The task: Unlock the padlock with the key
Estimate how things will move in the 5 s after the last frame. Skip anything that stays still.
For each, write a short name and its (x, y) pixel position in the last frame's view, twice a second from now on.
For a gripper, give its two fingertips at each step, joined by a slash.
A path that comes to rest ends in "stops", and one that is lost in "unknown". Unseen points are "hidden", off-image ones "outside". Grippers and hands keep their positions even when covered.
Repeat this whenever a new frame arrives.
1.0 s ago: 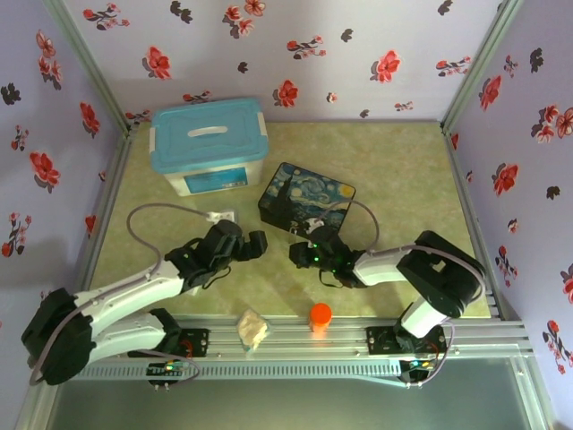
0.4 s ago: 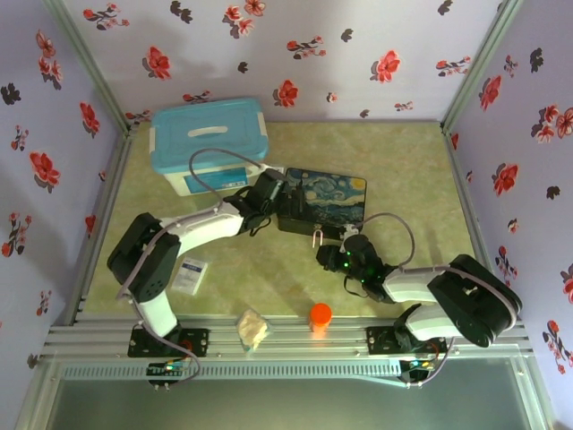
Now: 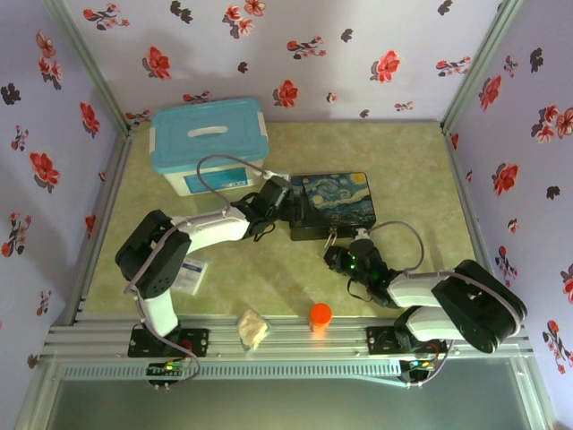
Starry Night painted box: (332, 206) (337, 202) (338, 196) (336, 191) (333, 186) (331, 185) (331, 185) (331, 185) (331, 184) (331, 182) (317, 183)
brass padlock with key: (329, 245) (336, 239) (340, 230) (340, 222) (349, 209) (352, 206) (352, 207) (355, 207) (361, 206) (367, 206) (359, 207)
robot's left gripper: (277, 202)/(300, 204) (283, 203)/(305, 205) (288, 201)/(307, 204) (290, 201)/(306, 204) (291, 200)/(307, 204) (275, 211)/(295, 215) (306, 193)/(328, 210) (308, 196)/(327, 222) (319, 196)/(334, 221) (317, 196)/(329, 218) (297, 195)/(310, 218)
robot's right gripper: (328, 251)/(330, 252) (337, 242)/(339, 243) (341, 229)/(343, 231) (342, 215)/(344, 217) (351, 206)/(353, 208) (354, 204)/(355, 206) (354, 207)/(355, 209) (353, 210)/(354, 211) (351, 213)/(353, 215) (360, 205)/(361, 207) (359, 201)/(360, 203)

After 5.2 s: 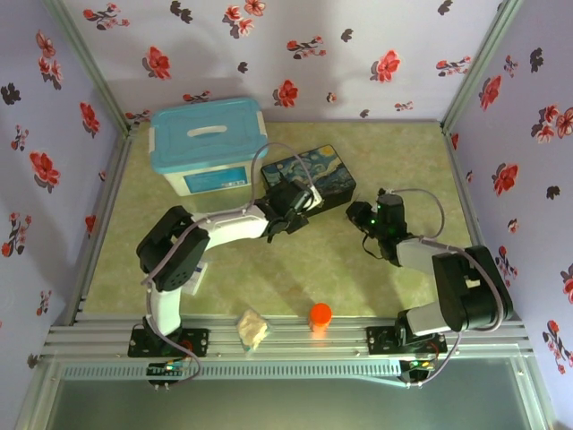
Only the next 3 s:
brass padlock with key: (353, 209) (346, 229) (347, 240) (351, 244) stops
robot's left gripper: (282, 191)/(297, 215) (268, 195)/(287, 218) (262, 191)/(289, 210) (243, 198)/(274, 210) (154, 208)/(188, 204) (147, 210)/(178, 204) (149, 205)/(180, 199)
robot's right gripper: (350, 207)/(352, 209) (339, 235)/(341, 236) (347, 245)/(351, 247) (350, 240)/(364, 243) (378, 204)/(411, 209) (395, 199)/(425, 208) (392, 198)/(422, 206)

